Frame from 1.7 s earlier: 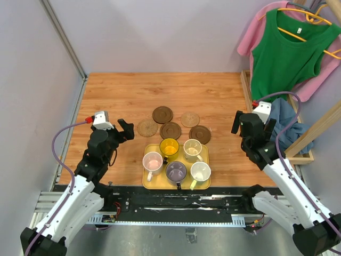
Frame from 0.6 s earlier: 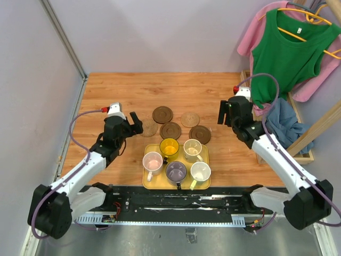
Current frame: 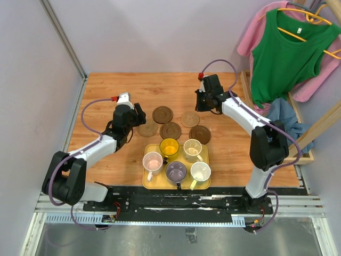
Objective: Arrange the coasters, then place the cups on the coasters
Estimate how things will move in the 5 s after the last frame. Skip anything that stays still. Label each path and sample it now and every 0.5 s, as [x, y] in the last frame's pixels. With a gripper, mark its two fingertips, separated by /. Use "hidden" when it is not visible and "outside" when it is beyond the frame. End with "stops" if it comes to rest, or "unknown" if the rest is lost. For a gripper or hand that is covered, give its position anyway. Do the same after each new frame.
light woven coaster: [147, 127] [147, 127] [147, 127] [142, 120] [141, 119] [140, 118] [140, 116] [141, 114] [141, 111] [141, 110] hidden
dark brown coaster: [170, 131] [170, 131] [171, 131] [182, 125] [185, 121] [189, 118] [187, 117] [185, 116] [184, 114] stops
light woven coaster: [190, 119] [190, 119] [190, 119] [198, 115] [201, 112] [205, 110] [204, 110] [204, 110] [204, 110] [204, 110] hidden
robot's left gripper: [135, 115]/[144, 113] [144, 120]/[144, 120] [147, 127]/[147, 127] [141, 120]/[141, 120] [137, 108]/[137, 108] [137, 105]/[138, 105] [138, 116]/[139, 116] [139, 113]/[140, 113] [139, 108]/[140, 108] [147, 98]/[148, 98] [164, 112]/[164, 112]
robot's right gripper: [195, 110]/[196, 110] [176, 124]/[176, 124] [175, 130]/[175, 130] [187, 120]/[187, 120] [193, 108]/[193, 108] [195, 104]/[196, 104] [189, 119]/[190, 119] [183, 114]/[184, 114] [181, 112]/[182, 112] [189, 105]/[190, 105] [203, 129]/[204, 129]

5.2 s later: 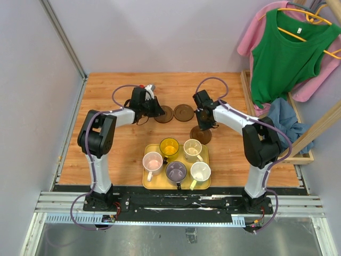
dark brown coaster: [201, 134] [206, 132] [219, 120] [227, 110] stops
robot's left gripper: [165, 113]/[165, 113] [165, 114]/[166, 114] [164, 110]/[164, 110] [161, 108]/[162, 107] [162, 106]/[162, 106] [173, 101]/[173, 101] [184, 107]/[184, 107] [184, 115]/[184, 115] [185, 112]/[185, 112] [188, 109]/[188, 109] [188, 109]/[188, 109]
robot's right gripper: [203, 130]/[204, 130] [210, 130]/[210, 130] [224, 119]/[225, 119] [232, 110]/[232, 111] [229, 110]/[231, 110] [217, 99]/[218, 99] [204, 103]/[205, 103] [203, 110]/[204, 110] [206, 113]/[206, 113] stops

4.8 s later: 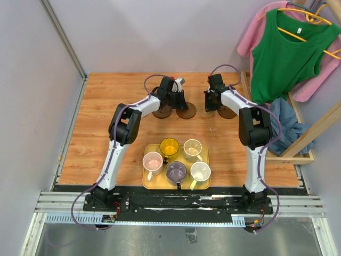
cream mug: [193, 150] [193, 150] [193, 150] [193, 150] [193, 150] [193, 150] [193, 150] [192, 150] [191, 149] [191, 148] [197, 139]
robot's left gripper: [188, 108]/[188, 109] [187, 106]/[187, 107] [180, 96]/[182, 97] [153, 109]/[165, 112] [135, 119]/[152, 121] [135, 126]/[151, 127] stops
robot's right gripper: [206, 111]/[207, 111] [207, 108]/[208, 108] [204, 99]/[217, 99] [211, 113]/[229, 113] [203, 126]/[221, 124] [203, 151]/[216, 147] [201, 158]/[213, 154] [195, 159]/[205, 155] [195, 160]/[198, 158] [196, 157]/[198, 156] [201, 147]/[203, 145]

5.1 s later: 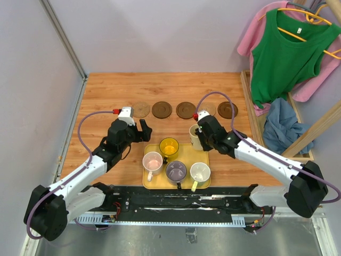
cream mug: [198, 137] [211, 111] [228, 99] [233, 97] [231, 99] [230, 101] [230, 102] [230, 104] stops
robot's left gripper: [136, 128]/[151, 129] [137, 126]/[152, 127] [140, 121]/[155, 121] stops
robot's right gripper: [202, 144]/[204, 142] [213, 119]/[215, 119] [227, 106]/[230, 106] [232, 103]/[235, 103] [229, 105]/[231, 105] [229, 106]/[232, 106] [229, 108]/[232, 109] [230, 111]/[232, 111] [227, 112]/[235, 112] [226, 111]/[243, 113] [210, 125]/[229, 125]

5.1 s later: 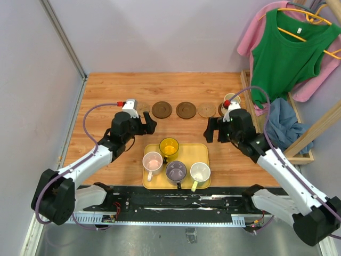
pale green mug with white inside: [200, 174] [200, 174] [200, 172] [199, 164] [197, 153] [200, 148] stops
robot's right gripper: [205, 134]/[223, 131] [204, 166]/[221, 161] [206, 171]/[215, 167] [206, 158]/[207, 158] [202, 144]/[203, 144] [197, 138]/[204, 134] [193, 139]/[210, 129] [193, 144]/[212, 138] [193, 149]/[212, 146] [201, 156]/[218, 153] [201, 158]/[215, 155]

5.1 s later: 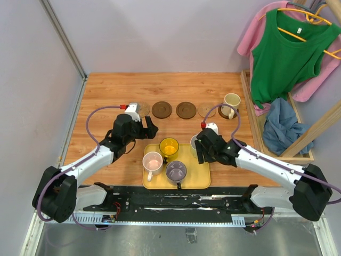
pale green mug with white inside: [200, 146] [200, 146] [200, 146] [199, 145] [198, 132] [209, 108] [210, 99] [210, 97] [210, 100] stops
robot's left gripper: [143, 127]/[157, 128] [143, 127]/[157, 128] [143, 128]/[157, 128] [142, 127]/[157, 128] [141, 127]/[156, 127] [141, 124]/[156, 124] stops
robot's right gripper: [200, 158]/[214, 155] [200, 156]/[208, 155] [201, 157]/[204, 156] [202, 154]/[204, 153] [202, 140]/[205, 139] [209, 117]/[212, 116] [210, 108]/[213, 108] [209, 105]/[212, 105] [209, 110]/[212, 109] stops

